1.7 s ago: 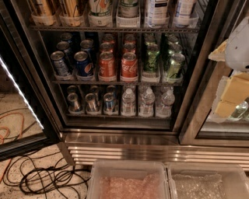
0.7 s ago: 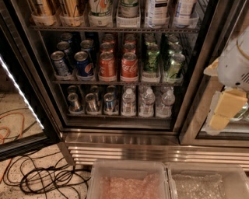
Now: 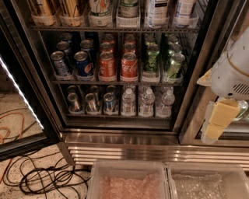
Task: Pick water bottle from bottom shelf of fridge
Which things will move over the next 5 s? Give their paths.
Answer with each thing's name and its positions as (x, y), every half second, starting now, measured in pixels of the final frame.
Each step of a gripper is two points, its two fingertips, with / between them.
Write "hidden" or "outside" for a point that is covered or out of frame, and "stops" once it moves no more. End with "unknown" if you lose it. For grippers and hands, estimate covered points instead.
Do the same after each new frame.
robot gripper with yellow fingers: (207, 141)/(198, 82) (181, 163)/(180, 107) (160, 182)/(167, 131) (156, 187)/(162, 140) (148, 185)/(161, 145) (142, 178)/(162, 147) (142, 168)/(165, 145) (140, 166)/(165, 144) (137, 161)/(163, 141) (138, 151)/(164, 136) (139, 141)/(166, 131)

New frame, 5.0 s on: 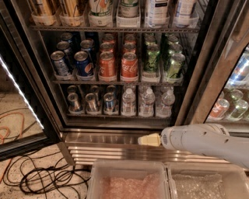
robot gripper with yellow fingers: (139, 141)/(166, 131) (136, 139)/(163, 130) (136, 131)/(163, 126) (136, 124)/(163, 122) (136, 121)/(162, 120) (136, 118)/(161, 117) (136, 114)/(161, 115) (136, 111)/(161, 112) (138, 108)/(162, 110) (139, 106)/(163, 107) (137, 102)/(161, 104)

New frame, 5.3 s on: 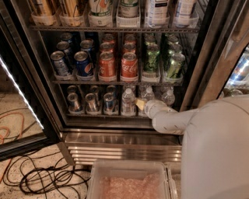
robot gripper with yellow fingers: (135, 100)/(159, 101) (138, 100)/(157, 101) (140, 101)/(155, 101) (141, 102)/(156, 102) (141, 102)/(156, 103) (141, 103)/(156, 103) stops

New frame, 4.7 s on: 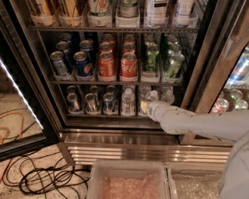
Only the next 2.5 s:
clear plastic water bottle: (149, 103) (148, 104) (148, 105) (146, 112) (143, 127) (138, 139)
robot gripper with yellow fingers: (141, 104)/(156, 103) (140, 105)/(155, 103) (139, 106)/(154, 104) (138, 112)/(153, 110) (137, 126)/(150, 124) (132, 136)/(145, 134)

